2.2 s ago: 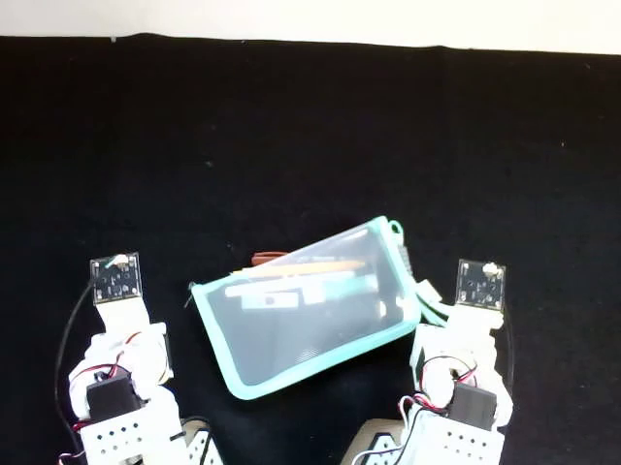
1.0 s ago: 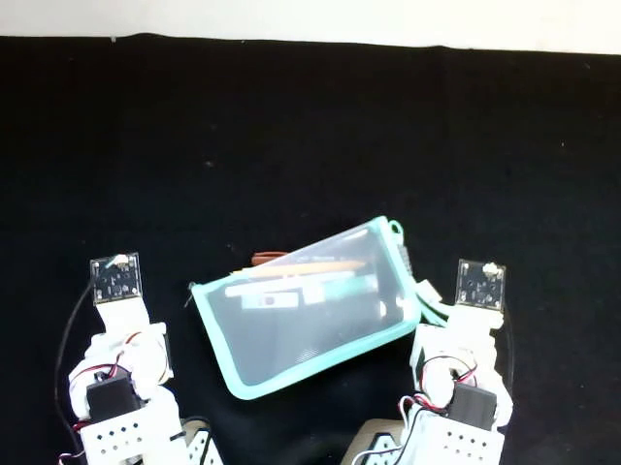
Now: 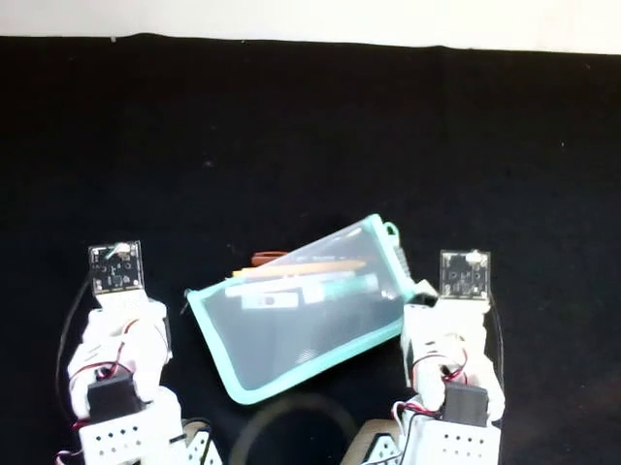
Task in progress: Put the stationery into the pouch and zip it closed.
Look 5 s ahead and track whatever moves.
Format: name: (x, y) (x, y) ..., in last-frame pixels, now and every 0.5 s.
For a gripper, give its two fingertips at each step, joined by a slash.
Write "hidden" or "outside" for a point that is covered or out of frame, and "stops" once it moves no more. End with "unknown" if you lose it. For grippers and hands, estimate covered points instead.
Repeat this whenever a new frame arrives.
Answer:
left gripper: (155, 314)/(147, 315) (152, 310)/(144, 311) (158, 298)/(141, 307) (157, 295)/(141, 304) (154, 295)/(142, 302) (150, 295)/(143, 300) (150, 295)/(143, 300) (144, 290)/(137, 295) (127, 270)/(120, 276) (136, 242)/(128, 247) (160, 239)/(138, 240)
right gripper: (421, 308)/(429, 309) (422, 326)/(429, 327) (423, 299)/(432, 300) (428, 294)/(437, 296) (434, 297)/(443, 299) (441, 300)/(449, 301) (442, 310)/(450, 311) (451, 308)/(458, 310) (468, 298)/(475, 301) (483, 272)/(491, 275) (471, 272)/(488, 271)

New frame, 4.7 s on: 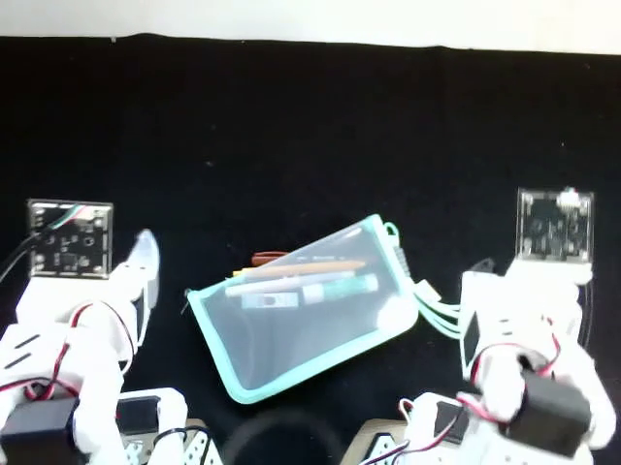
left gripper: (147, 230)/(139, 233) (168, 246)/(138, 245) (188, 262)/(136, 257) (196, 269)/(137, 262) stops
right gripper: (486, 259)/(495, 261) (461, 280)/(483, 279) (437, 301)/(471, 297) (429, 312)/(466, 304) (432, 315)/(467, 305) (435, 318)/(468, 305) (436, 322)/(468, 306) (437, 325)/(467, 308) (438, 328)/(466, 310) (440, 326)/(460, 313) (442, 324)/(455, 316)

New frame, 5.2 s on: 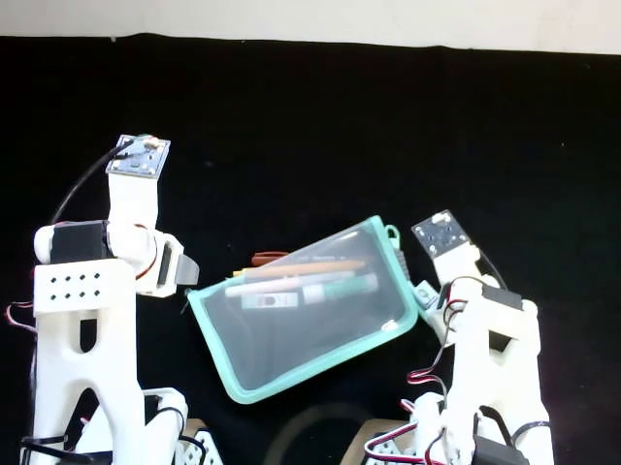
right gripper: (443, 324)/(453, 318) (441, 289)/(451, 284) (438, 254)/(449, 251) (436, 219)/(446, 217) (411, 257)/(434, 252) (403, 281)/(438, 270) (413, 293)/(449, 283) (425, 302)/(461, 295) (433, 314)/(465, 307) (443, 318)/(462, 313) (450, 317)/(460, 314)

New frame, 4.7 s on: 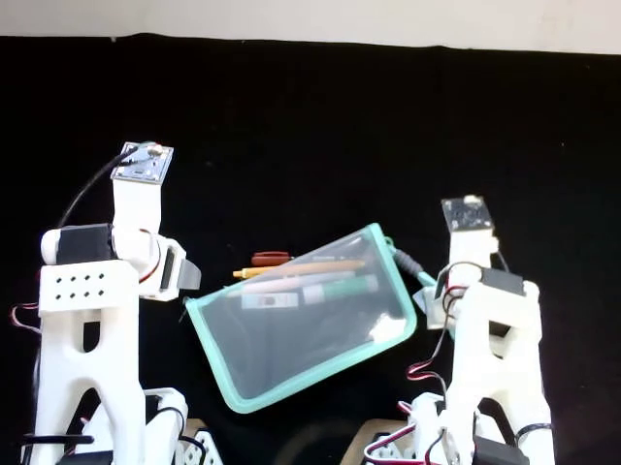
translucent pouch with mint trim: (304, 318) (304, 318) (304, 318) (324, 316) (337, 306) (321, 286) (307, 282) (292, 285) (277, 287) (260, 286) (246, 286)
left gripper: (200, 279)/(142, 269) (200, 279)/(142, 269) (200, 279)/(142, 269) (200, 279)/(142, 269) (200, 279)/(142, 269) (197, 264)/(137, 256) (188, 238)/(126, 233) (170, 205)/(103, 206) (159, 181)/(88, 185) (160, 168)/(84, 172) (162, 160)/(84, 165)
right gripper: (448, 318)/(461, 314) (451, 317)/(460, 314) (461, 314)/(470, 313) (479, 266)/(488, 267) (486, 219)/(496, 221) (431, 168)/(441, 167) (368, 129)/(378, 125) (322, 155)/(332, 147) (273, 185)/(284, 174) (222, 220)/(232, 208) (193, 252)/(202, 239)

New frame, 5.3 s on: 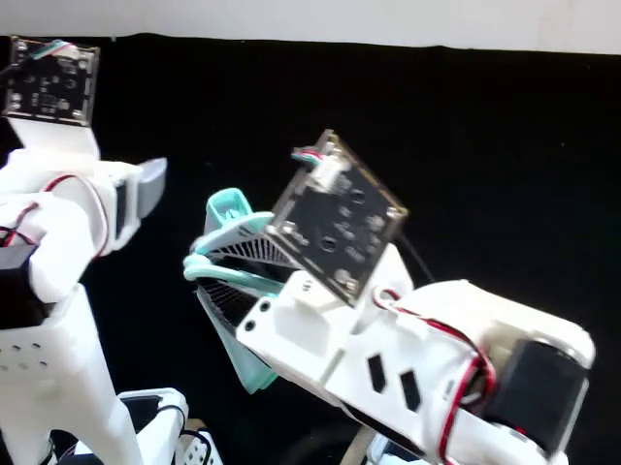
translucent pouch with mint trim: (240, 288) (240, 288) (239, 287) (237, 282) (234, 275) (224, 260) (214, 245) (209, 234) (210, 223) stops
left gripper: (166, 160)/(87, 165) (199, 173)/(125, 177) (223, 187)/(158, 188) (206, 200)/(173, 198) (188, 208)/(180, 204) (165, 198)/(156, 195) (141, 187)/(133, 186) (124, 181)/(115, 181) (112, 178)/(103, 179) stops
right gripper: (195, 268)/(205, 255) (195, 268)/(205, 255) (196, 267)/(206, 253) (201, 258)/(211, 244) (215, 246)/(225, 231) (260, 216)/(274, 201) (305, 186)/(322, 170) (343, 169)/(363, 151) (361, 163)/(384, 145) (362, 166)/(384, 149) (375, 165)/(398, 150)

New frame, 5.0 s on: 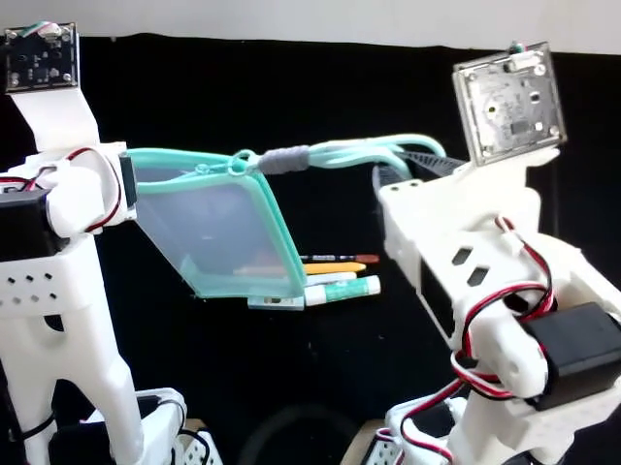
translucent pouch with mint trim: (211, 223) (212, 221) (200, 215) (188, 205) (177, 173) (179, 160) (162, 174) (171, 185) (187, 185) (185, 155) (188, 143)
white pen: (290, 283) (290, 283) (287, 282) (281, 281) (267, 275) stops
left gripper: (112, 176)/(103, 177) (112, 176)/(103, 177) (109, 169)/(100, 171) (105, 159)/(97, 161) (98, 133)/(90, 136) (107, 118)/(98, 121) (82, 143)/(73, 146) (100, 172)/(92, 174) (120, 187)/(111, 189) (115, 177)/(106, 179) (121, 169)/(113, 171)
right gripper: (375, 165)/(398, 150) (390, 161)/(413, 147) (381, 230)/(413, 215) (374, 286)/(413, 270) (374, 290)/(413, 274) (375, 291)/(412, 275) (375, 289)/(412, 274) (375, 286)/(412, 271) (374, 283)/(412, 268) (371, 287)/(409, 270) (359, 301)/(395, 279)

